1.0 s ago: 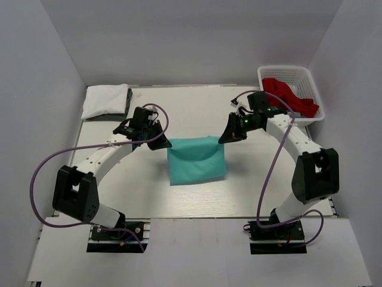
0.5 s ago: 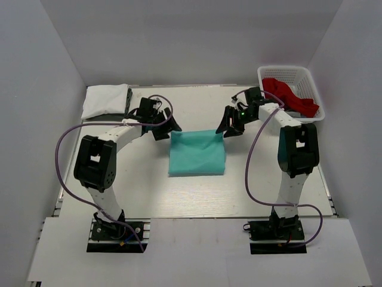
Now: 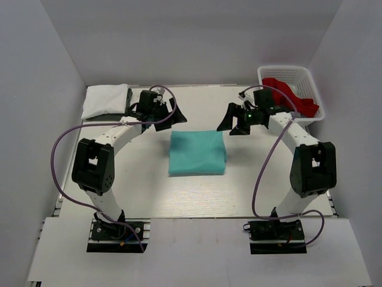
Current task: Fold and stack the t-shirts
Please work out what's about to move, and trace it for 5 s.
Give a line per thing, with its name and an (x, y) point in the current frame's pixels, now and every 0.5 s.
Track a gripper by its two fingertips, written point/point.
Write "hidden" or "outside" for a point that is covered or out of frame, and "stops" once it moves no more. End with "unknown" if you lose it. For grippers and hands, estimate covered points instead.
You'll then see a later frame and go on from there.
teal t-shirt: (197, 153) (197, 152) (197, 151) (196, 150) (196, 149) (197, 148) (180, 141) (151, 116) (126, 92) (120, 81) (114, 89)
robot's left gripper: (172, 126)/(186, 120) (176, 136)/(190, 131) (177, 132)/(191, 127) (170, 129)/(186, 126) (169, 149)/(186, 148) (179, 143)/(181, 143) (164, 132)/(165, 132) (138, 107)/(138, 107) (122, 84)/(122, 84) (110, 66)/(110, 66) (106, 80)/(106, 80)
robot's right gripper: (217, 130)/(229, 133) (205, 131)/(214, 136) (208, 131)/(215, 136) (215, 140)/(223, 140) (220, 152)/(230, 149) (223, 155)/(234, 153) (226, 154)/(238, 151) (229, 150)/(243, 149) (227, 145)/(240, 145) (223, 141)/(236, 141) (220, 134)/(232, 135)

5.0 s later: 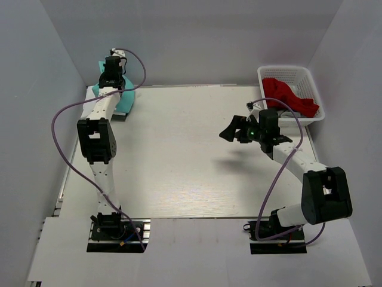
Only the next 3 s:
teal t-shirt: (115, 89) (107, 90) (103, 96) (102, 97) (102, 98) stops
robot's left gripper: (106, 80)/(107, 80) (92, 82)/(92, 82) (77, 85)/(95, 86) (103, 95)/(111, 95) (120, 102)/(120, 102) (125, 108)/(125, 108) (117, 102)/(133, 98)
robot's right gripper: (220, 134)/(233, 135) (217, 132)/(229, 133) (214, 131)/(225, 134) stops

